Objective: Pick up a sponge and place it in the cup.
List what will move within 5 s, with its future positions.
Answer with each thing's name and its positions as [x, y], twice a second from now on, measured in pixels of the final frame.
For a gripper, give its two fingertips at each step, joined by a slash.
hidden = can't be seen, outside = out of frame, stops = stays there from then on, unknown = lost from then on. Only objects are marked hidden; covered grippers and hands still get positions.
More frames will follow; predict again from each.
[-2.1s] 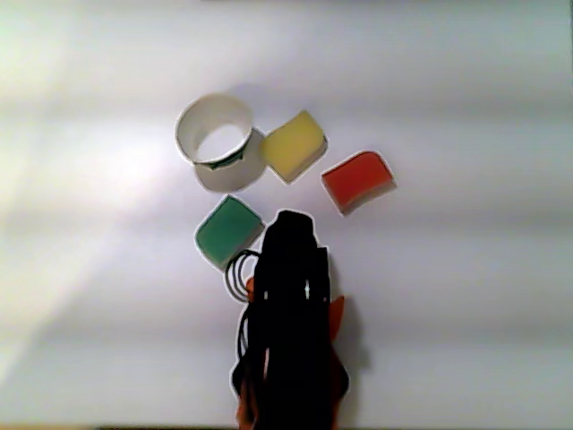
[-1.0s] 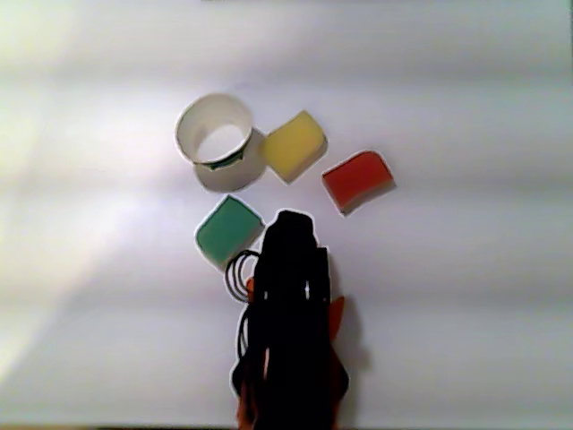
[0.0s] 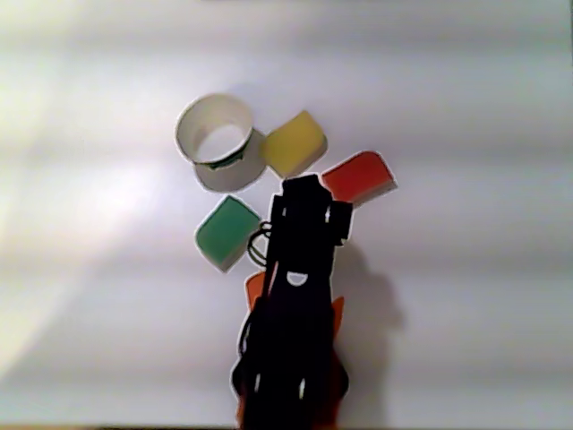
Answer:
red sponge: [357, 181] [357, 181] [357, 181] [357, 181] [357, 181] hidden hidden hidden [369, 182] [371, 175] [372, 170]
black robot gripper: [297, 211]/[304, 212] [301, 199]/[308, 202] [322, 186]/[329, 190] [342, 172]/[352, 183] [341, 163]/[370, 205] [341, 159]/[379, 219] [341, 162]/[370, 209] [341, 166]/[361, 199] [341, 168]/[354, 191] [341, 171]/[351, 186] [339, 170]/[360, 206]

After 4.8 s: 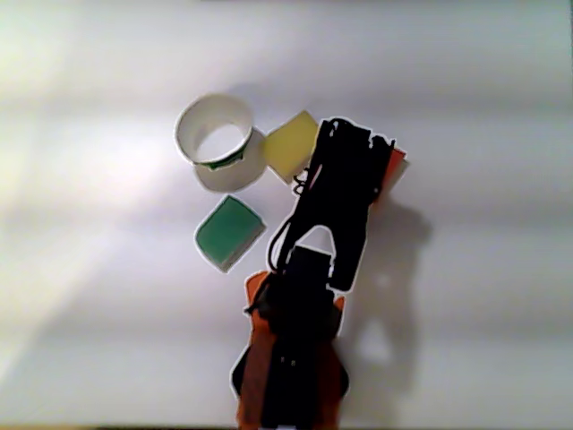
red sponge: [372, 170] [372, 170] [372, 170] [372, 170] hidden hidden [355, 145] hidden hidden hidden hidden
black robot gripper: [341, 172]/[349, 184] [337, 168]/[375, 238] [348, 141]/[397, 201] [350, 143]/[400, 199] [348, 148]/[391, 193] [345, 155]/[373, 184] [345, 146]/[364, 166] [311, 129]/[331, 146] [265, 124]/[290, 137] [242, 120]/[272, 133] [220, 117]/[254, 128]

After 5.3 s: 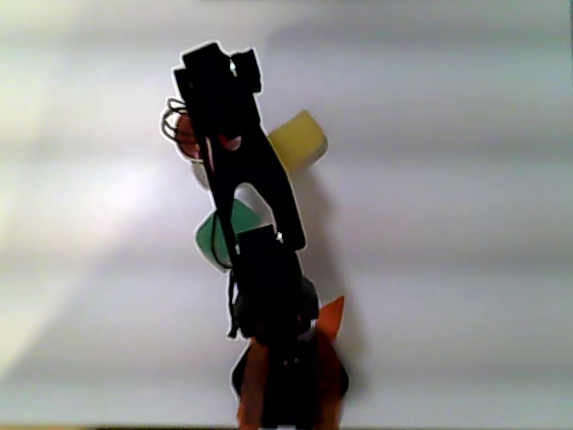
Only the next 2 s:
black robot gripper: [206, 115]/[244, 125] [296, 107]/[305, 107] [290, 146]/[296, 146] [284, 147]/[289, 147] [286, 170]/[292, 170]

